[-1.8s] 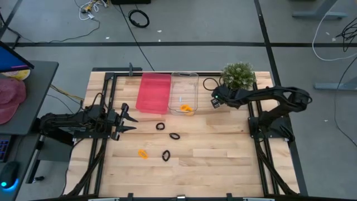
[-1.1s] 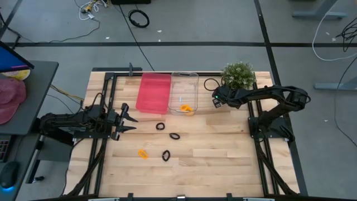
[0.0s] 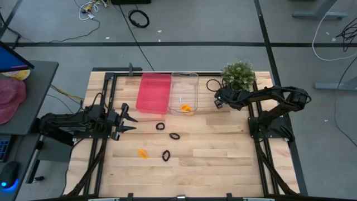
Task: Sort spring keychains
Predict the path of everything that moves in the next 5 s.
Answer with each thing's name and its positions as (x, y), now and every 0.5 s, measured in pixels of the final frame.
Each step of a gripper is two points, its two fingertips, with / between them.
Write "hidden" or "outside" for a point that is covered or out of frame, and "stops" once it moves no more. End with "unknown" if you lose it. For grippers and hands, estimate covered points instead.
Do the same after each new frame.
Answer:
black spring coil keychain: hidden hidden (213, 90) (201, 90) (191, 97) (189, 104) (190, 108) (190, 111) (190, 114) (189, 122) (181, 133)
robot's left gripper: (138, 122)/(136, 128) (138, 122)/(136, 128) (138, 122)/(136, 128) (138, 122)/(136, 128) (138, 122)/(136, 128) (138, 121)/(136, 127) (123, 111)/(121, 118) (139, 119)/(134, 125) (150, 116)/(148, 122) (158, 121)/(155, 127) (164, 122)/(161, 127)
robot's right gripper: (227, 96)/(227, 95) (220, 95)/(220, 95) (216, 92)/(216, 92) (205, 92)/(205, 92) (197, 98)/(197, 98) (195, 104)/(195, 104) (197, 107)/(197, 107) (197, 111)/(197, 111) (197, 113)/(197, 113) (196, 119)/(196, 119) (187, 131)/(187, 131)

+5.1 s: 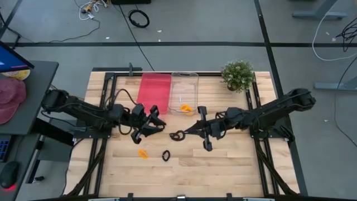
black spring coil keychain: (179, 136) (178, 137) (178, 137) (177, 137) (177, 137) (181, 133) (172, 110) hidden hidden hidden (158, 103)
robot's left gripper: (166, 125)/(162, 130) (175, 136)/(171, 141) (179, 143)/(174, 149) (181, 140)/(178, 145) (180, 143)/(179, 144) (183, 136)/(183, 136) (175, 111)/(175, 112) (158, 98)/(159, 98) (156, 98)/(159, 102) (158, 102)/(162, 107) (162, 121)/(163, 127)
robot's right gripper: (185, 132)/(185, 132) (184, 134)/(184, 134) (182, 132)/(182, 132) (182, 133)/(182, 133) (182, 133)/(182, 133) (181, 131)/(181, 127) (181, 126)/(182, 118) stops

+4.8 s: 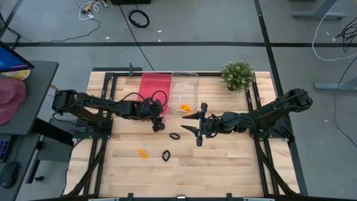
robot's left gripper: (161, 112)/(164, 118) (161, 128)/(161, 134) (161, 130)/(161, 136) (160, 128)/(161, 133) (159, 135)/(159, 136) (162, 118)/(162, 118) (155, 101)/(156, 102) (152, 101)/(154, 104) (152, 102)/(155, 107) (153, 104)/(156, 109) (157, 110)/(160, 116)

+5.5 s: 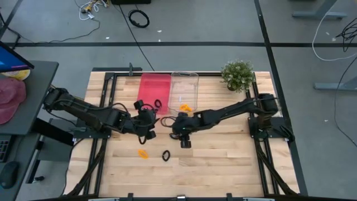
black spring coil keychain: (175, 136) hidden hidden hidden (170, 116) (165, 121) (163, 123) (163, 120) (161, 111) (155, 104) hidden
robot's left gripper: (157, 112)/(159, 118) (157, 112)/(159, 118) (157, 112)/(159, 118) (159, 113)/(161, 119) (162, 116)/(164, 122) (162, 116)/(165, 122) (165, 122)/(167, 126) (166, 124)/(166, 124) (159, 111)/(160, 112) (152, 105)/(153, 106) (153, 102)/(153, 102)
robot's right gripper: (175, 137)/(175, 131) (176, 135)/(176, 129) (177, 132)/(177, 132) (173, 119)/(173, 119) (173, 114)/(173, 114) (168, 120)/(168, 120) (167, 121)/(167, 121) (166, 122)/(167, 120) (167, 124)/(168, 118) (170, 122)/(171, 115) (174, 121)/(176, 115)

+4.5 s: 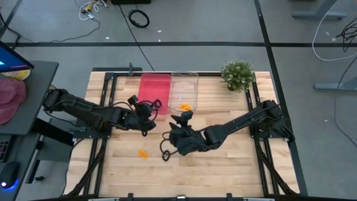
black spring coil keychain: (166, 156) (166, 156) (166, 156) (166, 156) (166, 156) (166, 156) (166, 155) hidden hidden (175, 119) (173, 120)
robot's left gripper: (152, 105)/(153, 106) (153, 102)/(153, 102) (151, 101)/(152, 102) (151, 101)/(154, 105) (153, 102)/(156, 105) (151, 101)/(154, 104) (150, 100)/(153, 104) (150, 101)/(153, 104) (162, 107)/(164, 112) (165, 116)/(165, 122) (165, 116)/(166, 122)
robot's right gripper: (170, 122)/(171, 115) (174, 121)/(176, 115) (173, 123)/(174, 116) (172, 135)/(172, 128) (169, 151)/(168, 145) (166, 155)/(164, 149) (167, 152)/(165, 147) (168, 141)/(168, 141) (174, 120)/(174, 120) (180, 115)/(180, 115) (177, 116)/(177, 116)

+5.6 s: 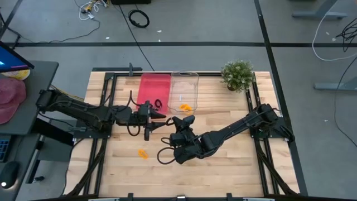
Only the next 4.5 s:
black spring coil keychain: (170, 121) (170, 121) (170, 120) (170, 120) (160, 108) (152, 100) (150, 105) stops
robot's left gripper: (166, 117)/(166, 123) (169, 117)/(169, 123) (169, 119)/(169, 122) (169, 118)/(169, 118) (156, 101)/(156, 102) (150, 99)/(151, 100) (149, 98)/(152, 101) (155, 111)/(156, 115) (145, 137)/(146, 141) (141, 148)/(142, 152)

